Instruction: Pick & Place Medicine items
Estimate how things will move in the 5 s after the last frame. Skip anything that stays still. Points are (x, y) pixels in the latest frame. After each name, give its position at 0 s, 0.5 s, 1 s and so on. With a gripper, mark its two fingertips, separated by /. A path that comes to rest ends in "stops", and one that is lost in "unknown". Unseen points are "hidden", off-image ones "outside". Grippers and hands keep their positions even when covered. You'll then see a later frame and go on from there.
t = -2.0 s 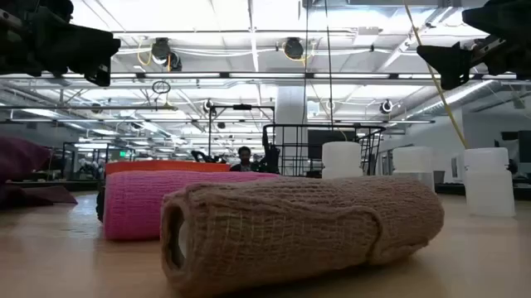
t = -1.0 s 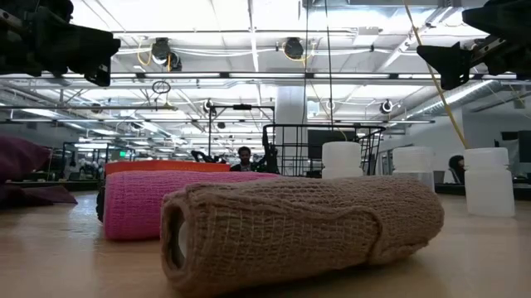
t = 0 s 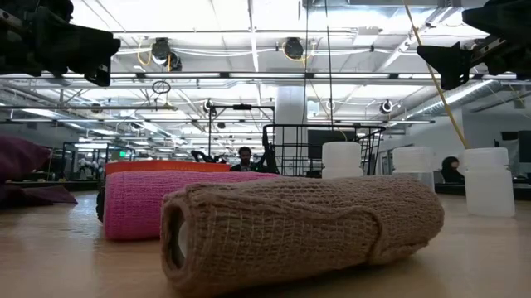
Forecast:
robot's right gripper: (464, 36)/(422, 65) (464, 36)/(422, 65) (464, 36)/(422, 65) (464, 36)/(422, 65) (465, 24)/(423, 57) outside/(421, 29) (416, 41)/(413, 75) (421, 64)/(404, 88) (509, 167)/(467, 173) outside/(476, 199) (506, 209)/(461, 207)

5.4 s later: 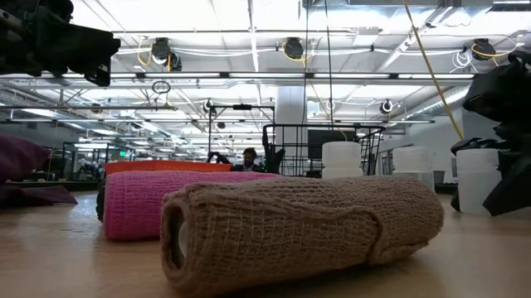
white plastic pill bottle: (480, 182) (432, 142) (372, 106) (342, 111) (339, 119) (339, 121) (339, 121) (339, 121) (263, 87) (186, 116) (168, 154)
robot's left gripper: (120, 42)/(110, 35) (119, 17)/(109, 7) (151, 53)/(151, 45) (235, 49)/(237, 36) (336, 79)/(346, 63) (334, 111)/(346, 107) (336, 108)/(348, 104) (343, 104)/(350, 100) (270, 63)/(276, 59) (179, 110)/(188, 108) (168, 153)/(177, 151)
robot's right gripper: (490, 208)/(462, 206) (436, 153)/(424, 157) (351, 114)/(349, 117) (324, 121)/(323, 122) (324, 134)/(322, 135) (324, 134)/(322, 135) (324, 134)/(322, 135) (324, 135)/(322, 135) (332, 113)/(330, 119) (332, 92)/(331, 102) (332, 92)/(331, 102)

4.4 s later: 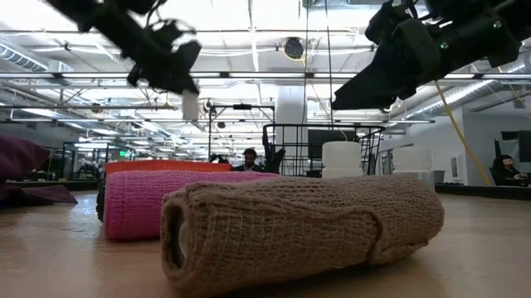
white plastic pill bottle: (191, 106) (168, 154) hidden hidden hidden hidden hidden hidden hidden hidden hidden
robot's left gripper: (189, 97)/(197, 94) (168, 147)/(178, 145) (165, 164)/(175, 163) (160, 157)/(182, 158) (184, 93)/(196, 76) (190, 71)/(196, 44) (196, 22)/outside (196, 6)/outside stops
robot's right gripper: (332, 92)/(331, 102) (332, 92)/(331, 102) (332, 92)/(331, 102) (336, 93)/(334, 107) (404, 93)/(384, 102) (456, 165)/(439, 166) (476, 186)/(456, 191) (491, 188)/(451, 191) (484, 199)/(446, 200) (461, 221)/(423, 212) (426, 222)/(401, 212)

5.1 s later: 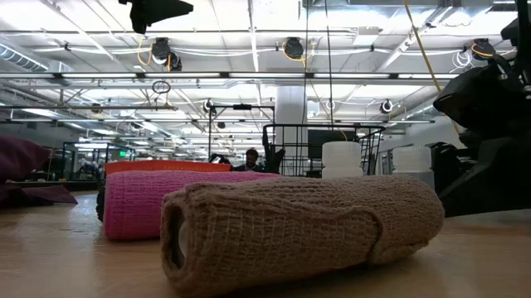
translucent bottle with pink pills: (413, 179) (408, 179) (408, 179) (407, 179) (404, 172) (392, 139) (379, 107) (363, 84) (355, 78) (353, 82) (350, 94)
robot's left gripper: (196, 6)/outside (196, 6)/outside (195, 7)/outside (195, 7)/outside (195, 7)/outside (201, 17)/outside (214, 29)/(220, 4) (214, 32)/(220, 6) (214, 33)/(220, 6) (258, 41)/(267, 14) (331, 74)/(342, 52)
robot's right gripper: (421, 220)/(399, 211) (411, 214)/(390, 206) (411, 214)/(390, 207) (411, 213)/(391, 207) (407, 212)/(394, 208) (406, 212)/(394, 207) (379, 143)/(372, 147) (360, 92)/(356, 99) (350, 91)/(348, 96) (349, 98)/(347, 103) (344, 114)/(341, 118)

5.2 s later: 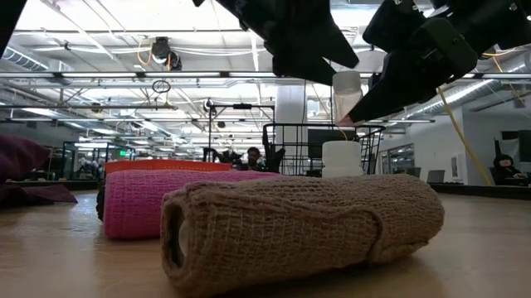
translucent bottle with pink pills: (348, 99) (347, 98) (348, 101) (277, 106) (205, 112) (153, 128) (130, 159) hidden hidden hidden hidden
robot's left gripper: (343, 82)/(357, 63) (342, 85)/(355, 67) (349, 90)/(358, 80) (308, 56)/(315, 49) (205, 79)/(212, 75) (143, 133)/(154, 130) (126, 159)/(137, 158) (119, 169)/(137, 168) (130, 154)/(154, 154) (170, 114)/(191, 107) (189, 97)/(208, 84)
robot's right gripper: (344, 115)/(341, 118) (343, 113)/(340, 117) (345, 116)/(342, 119) (349, 108)/(343, 116) (351, 87)/(343, 100) (350, 88)/(343, 101) (350, 88)/(343, 101) (350, 88)/(343, 101) (357, 95)/(349, 106) (426, 132)/(403, 144) (408, 177)/(383, 184)

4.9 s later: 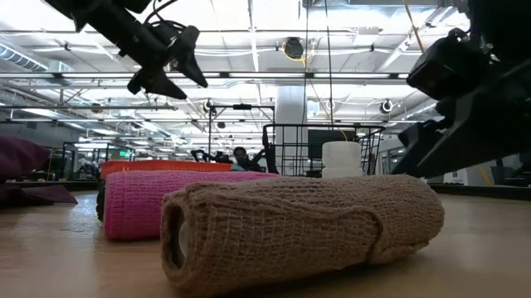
white plastic pill bottle: (342, 178) (342, 178) (342, 178) (341, 178) (340, 178) (339, 178) (341, 151) (339, 127) (339, 119) (334, 108) (332, 105)
robot's left gripper: (189, 97)/(208, 85) (192, 94)/(211, 79) (195, 90)/(214, 74) (195, 90)/(214, 74) (195, 90)/(214, 74) (195, 90)/(214, 74) (206, 101)/(224, 82) (241, 80)/(255, 57) (316, 88)/(330, 69) (328, 101)/(345, 84) (334, 96)/(345, 83)
robot's right gripper: (416, 169)/(392, 177) (386, 214)/(353, 212) (353, 208)/(334, 203) (349, 205)/(335, 202) (345, 201)/(330, 199) (337, 193)/(325, 191) (335, 167)/(326, 169) (332, 119)/(328, 123) (334, 125)/(330, 129) (326, 110)/(322, 115) (325, 106)/(321, 112)

